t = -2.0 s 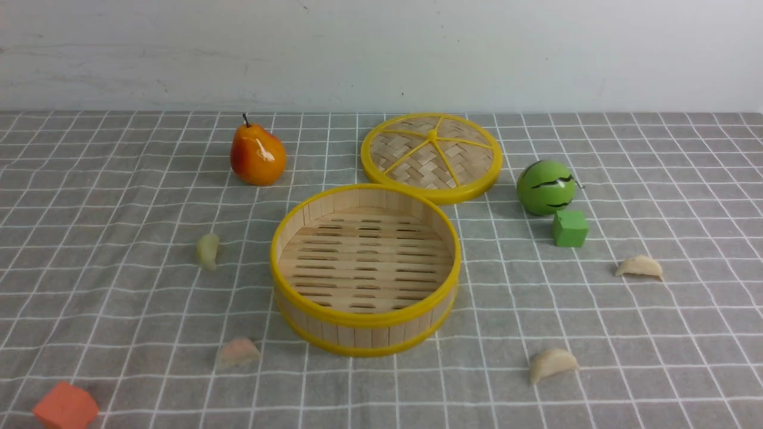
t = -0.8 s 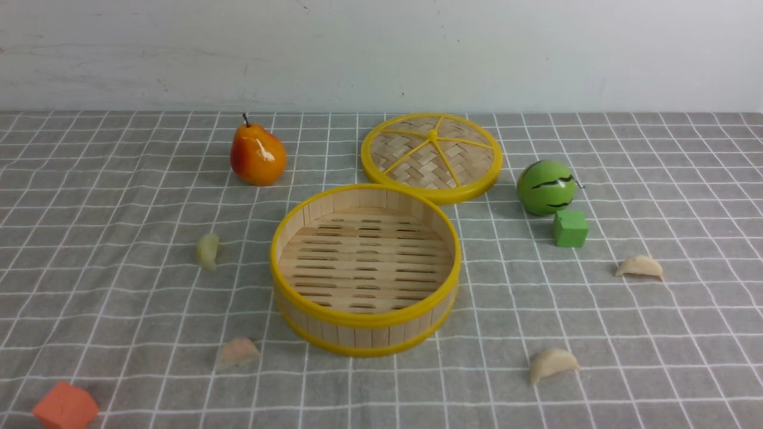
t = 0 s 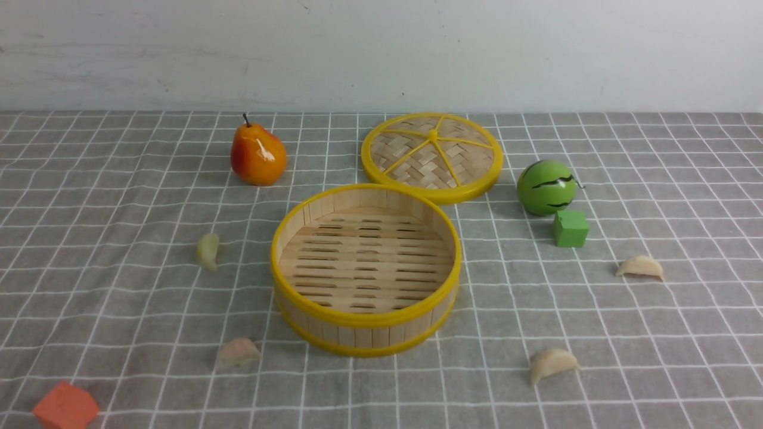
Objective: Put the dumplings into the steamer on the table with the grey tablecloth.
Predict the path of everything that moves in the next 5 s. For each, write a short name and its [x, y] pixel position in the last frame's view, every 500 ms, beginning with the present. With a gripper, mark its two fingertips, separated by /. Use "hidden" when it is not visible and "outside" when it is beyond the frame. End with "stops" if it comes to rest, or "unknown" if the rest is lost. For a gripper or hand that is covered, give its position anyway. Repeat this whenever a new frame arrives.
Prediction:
green dumpling: [209, 250] [209, 250] [209, 250] [247, 218] [291, 193] [318, 229] [329, 243] [329, 243] hidden hidden hidden
pink dumpling: [237, 352] [237, 352] [237, 352] [237, 352] [237, 352] [237, 352] [237, 352] [237, 357] [309, 275] [330, 281] [331, 288]
robot's left gripper: outside [89, 218]/[89, 218] [172, 215]/[208, 210] [196, 248]/[215, 248] [313, 198]/[333, 198] [304, 241]/[347, 243] [212, 303]/[250, 320] [242, 351]/[255, 360] [315, 241]/[332, 242] [313, 273]/[348, 277] [276, 155]/[304, 155]
robot's right gripper: outside outside [713, 321]/[715, 321] [704, 323]/[707, 322] [692, 325]/[696, 324] [686, 328]/[690, 328] [684, 338]/[688, 338] [682, 340]/[687, 340] [680, 338]/[687, 337] [677, 356]/[690, 354] [633, 290]/[688, 284]

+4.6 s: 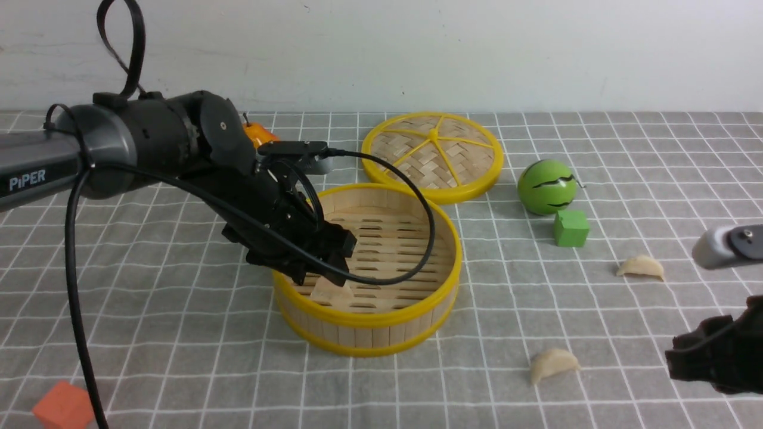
white dumpling: [640, 267] [635, 275] [629, 284] [624, 292] [559, 237] hidden hidden hidden [387, 241] stops
white dumpling: [553, 363] [553, 363] [553, 363] [553, 363] [553, 363] [553, 363] [553, 363] [553, 363] [554, 364] [532, 329] [497, 273]
robot's left gripper: [310, 273]/[347, 279] [241, 133]/[258, 134] [72, 374]/[72, 374] outside [26, 382]/[26, 382] [44, 370]/[44, 370] [57, 380]/[57, 380] [60, 389]/[61, 389] [62, 383]/[65, 383] [62, 383]/[65, 383] [63, 374]/[68, 375]
robot's right gripper: [676, 350]/[697, 346] [629, 271]/[683, 272] [619, 256]/[661, 256] [597, 291]/[633, 294] [534, 240]/[567, 239] [366, 235]/[394, 216] [376, 206]/[425, 184] [527, 371]/[569, 353] [524, 380]/[568, 364] [536, 380]/[572, 362] [406, 247]/[441, 229]

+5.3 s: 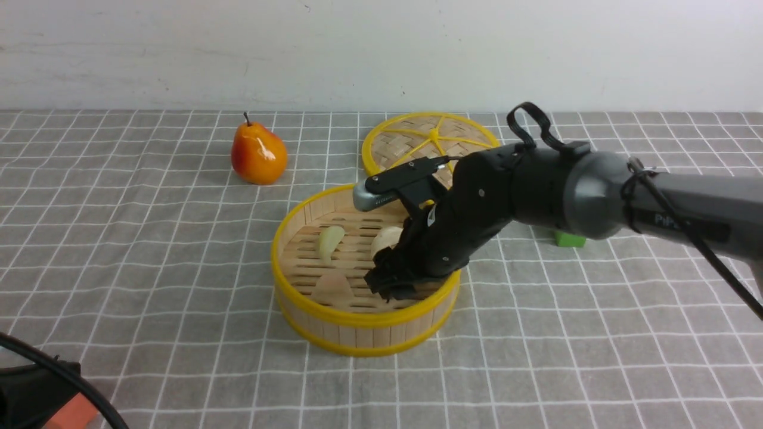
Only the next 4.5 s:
robot's left gripper: [63, 374]/[68, 375] [60, 373]/[67, 375] [59, 373]/[68, 375] [57, 374]/[68, 376] [54, 373]/[67, 376] [52, 378]/[66, 381] [51, 395]/[65, 398] outside outside outside
robot's right gripper: [380, 291]/[415, 274] [477, 76]/[521, 51] [637, 226]/[637, 226] outside outside outside outside stops

